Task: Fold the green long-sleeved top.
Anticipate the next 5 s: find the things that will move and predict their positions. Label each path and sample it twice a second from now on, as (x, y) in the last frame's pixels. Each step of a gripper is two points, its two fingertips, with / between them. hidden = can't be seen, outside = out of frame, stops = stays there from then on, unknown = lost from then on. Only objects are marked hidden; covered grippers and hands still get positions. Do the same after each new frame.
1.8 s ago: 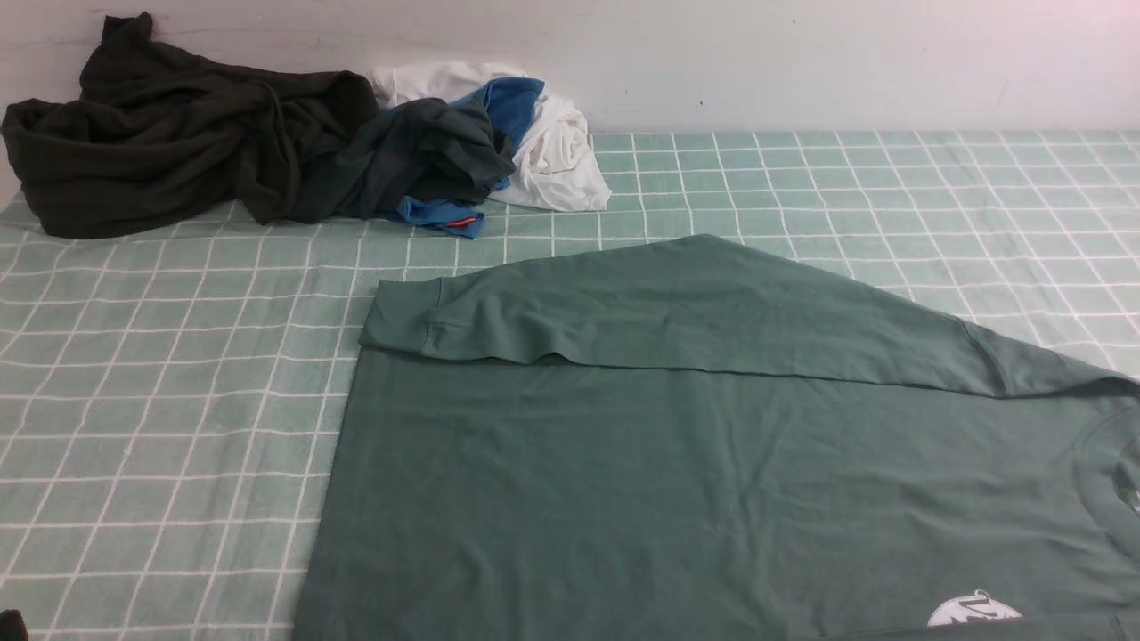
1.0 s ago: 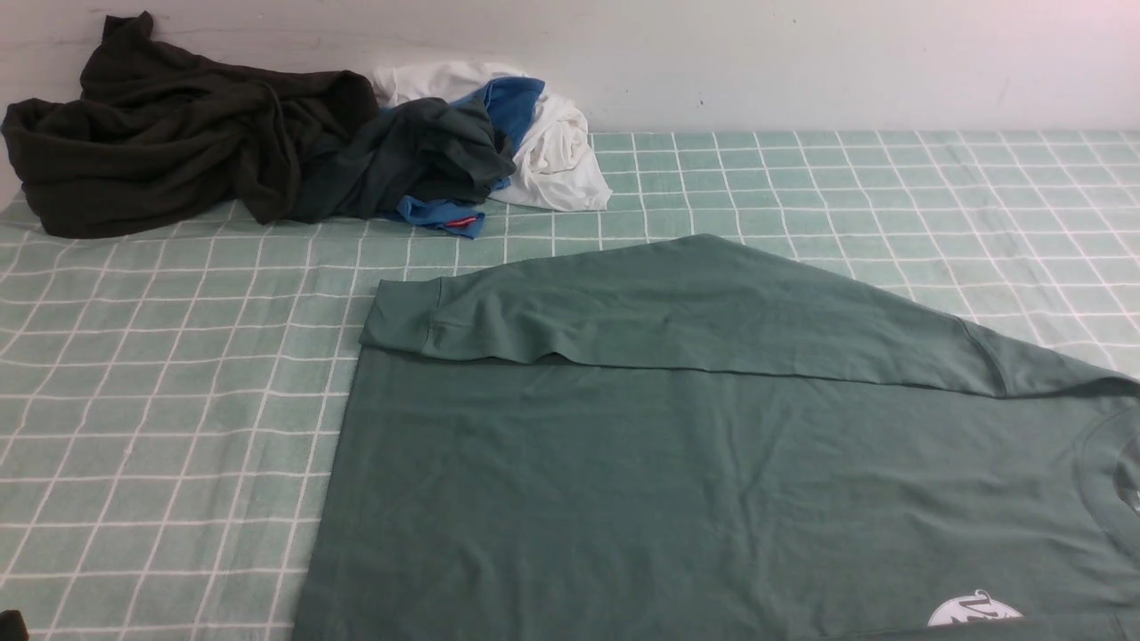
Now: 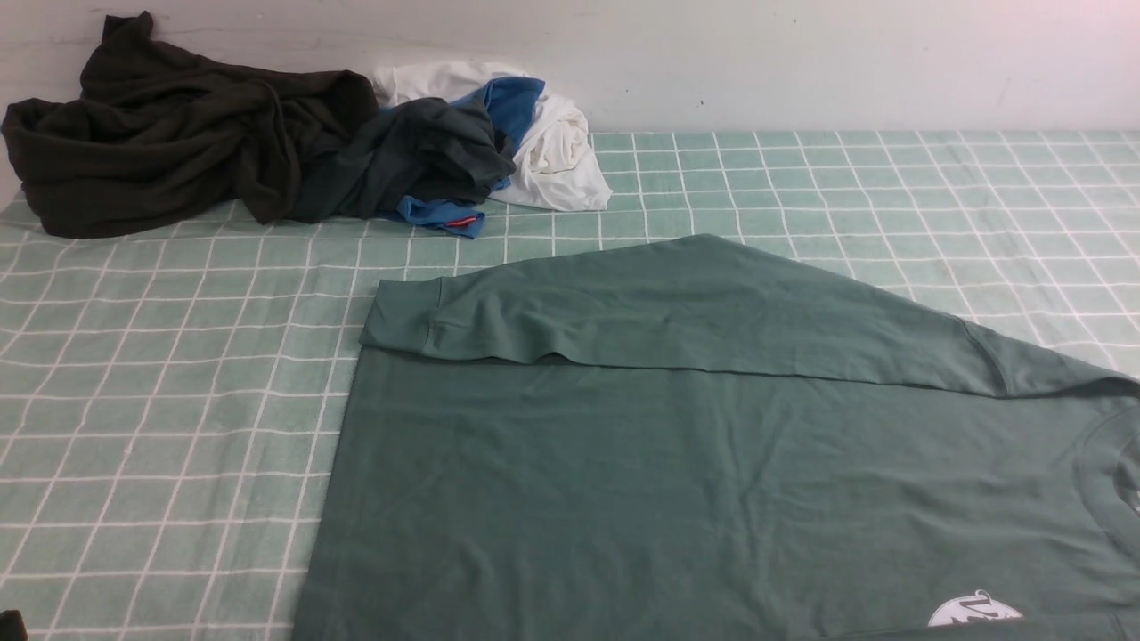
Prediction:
robot's left gripper: (12, 634)/(12, 634) (94, 610)/(94, 610) (60, 565)/(60, 565) (101, 559)/(101, 559) outside outside outside (403, 505)/(405, 508) (407, 404)/(410, 407) (370, 337)/(413, 366) (338, 315)/(391, 329)
robot's right gripper: outside outside outside outside outside (1074, 628)/(1074, 628) (1064, 618)/(1064, 618) (1073, 595)/(1073, 595) (1100, 542)/(1100, 542) (1096, 500)/(1096, 500) (1026, 412)/(1026, 412)

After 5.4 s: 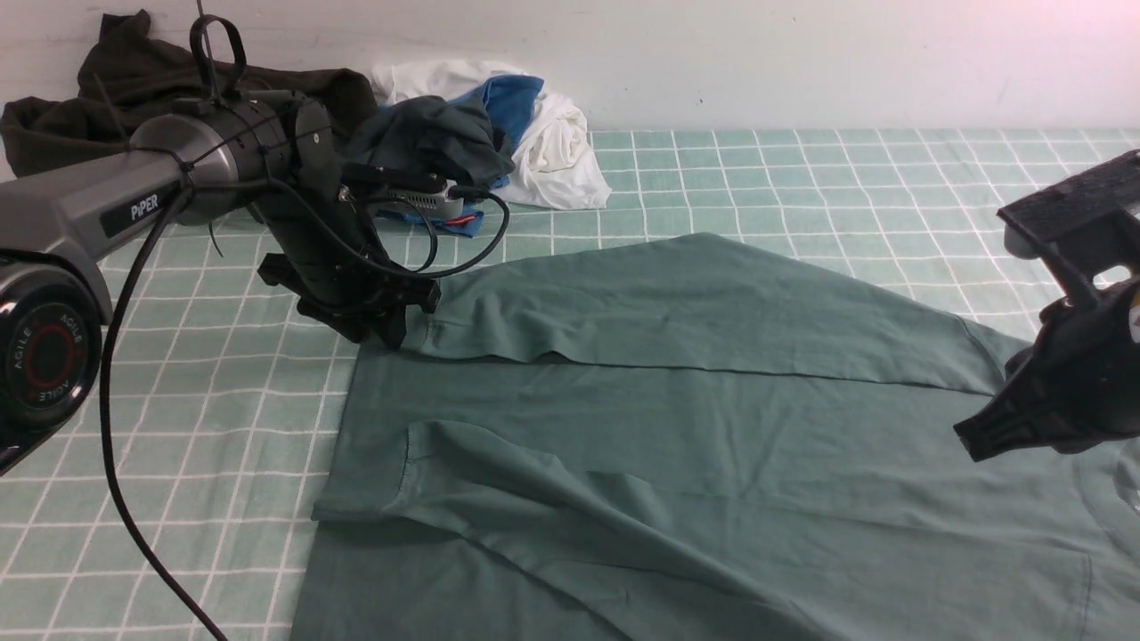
green long-sleeved top: (714, 474) (714, 478) (713, 483) (712, 488) (712, 490) (712, 490) (712, 490) (712, 490) (712, 490) (705, 492) (691, 497)
robot's left gripper: (369, 337)/(400, 343) (384, 339)/(385, 340) (366, 270)/(367, 270) (313, 505)/(314, 505) (287, 631)/outside outside outside outside outside outside outside
robot's right gripper: (1008, 420)/(1008, 420) (1010, 424)/(1010, 424) (1009, 420)/(1009, 420) (1007, 421)/(1007, 421) (1001, 456)/(1001, 456) (996, 578)/(996, 578) (1012, 581)/(1012, 581) (1013, 582)/(1013, 582) (1013, 583)/(1013, 583) (1017, 619)/(1019, 613) outside

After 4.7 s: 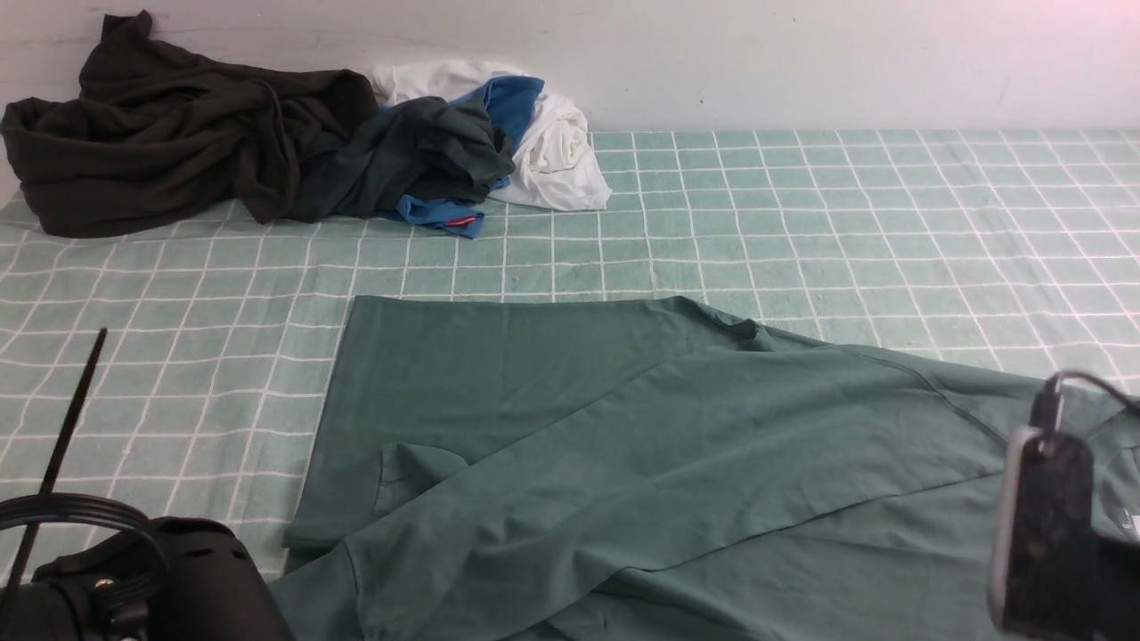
green long-sleeved top: (691, 497) (691, 497) (691, 497) (691, 495) (660, 467) (668, 442) (689, 420) (705, 402) (704, 401) (696, 394) (696, 394)
robot's left gripper: outside outside outside outside (283, 605)/(285, 608) (335, 284)/(337, 286) (346, 287)/(348, 289) (333, 285)/(356, 303) (341, 251)/(375, 267) (388, 375)/(388, 375) (333, 510)/(333, 510)
robot's right gripper: outside outside outside outside (1007, 517)/(1008, 515) (921, 303)/(922, 302) (874, 302)/(875, 301) (863, 293)/(891, 275) (722, 340)/(748, 327) (802, 266)/(824, 261) (1018, 224)/(1047, 218)

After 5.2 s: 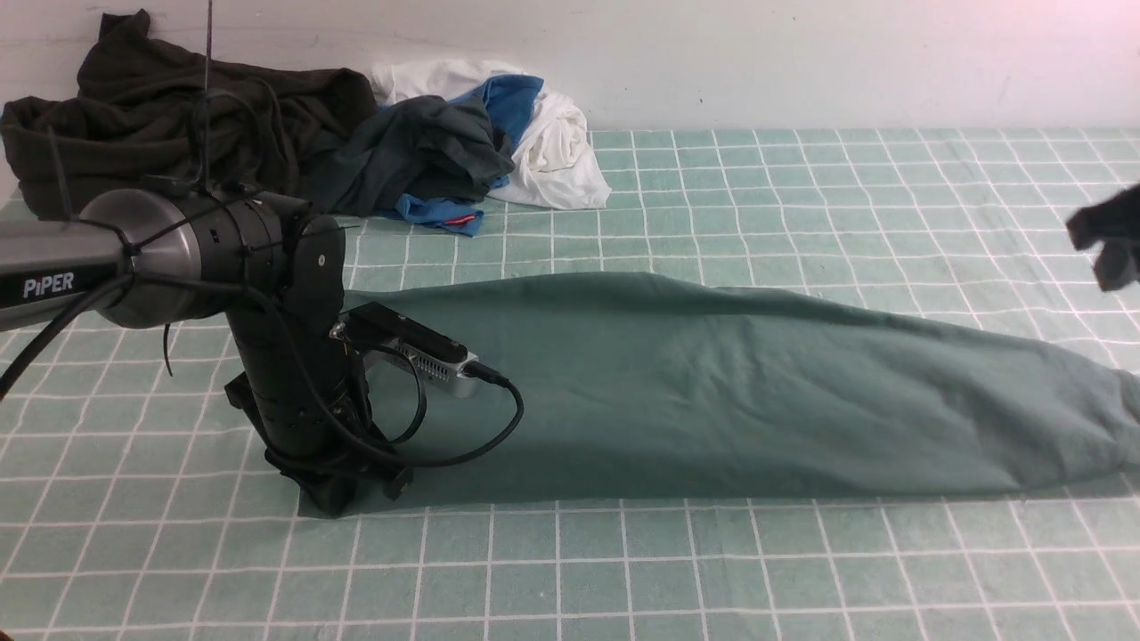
green long-sleeved top: (696, 394) (696, 394) (699, 394) (780, 387) (704, 370) (647, 399) stops
robot's left gripper: (336, 507)/(336, 507) (337, 506)/(337, 506) (337, 506)/(337, 506) (299, 396)/(299, 396) (143, 327)/(143, 327) (57, 509)/(57, 509) outside outside outside stops
robot's right gripper: (1104, 281)/(1137, 278) (1127, 411)/outside (1110, 447)/outside outside (835, 125)/(842, 122) (507, 335)/(516, 331) (517, 325)/(568, 300) (504, 398)/(548, 371) (645, 262)/(702, 225) (1002, 345)/(1004, 343) outside

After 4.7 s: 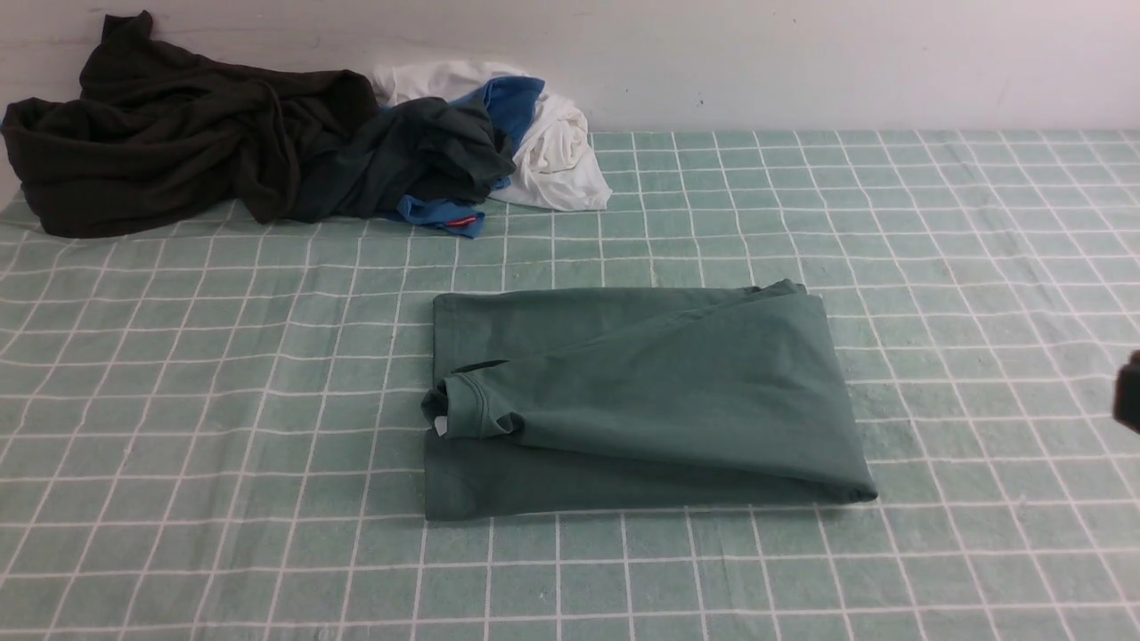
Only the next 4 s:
robot's left gripper: outside outside outside outside outside outside outside (31, 637)/(31, 637) (31, 639)/(31, 639)
robot's right gripper: (1130, 378)/(1130, 378) (1120, 366)/(1120, 366) outside outside outside stops

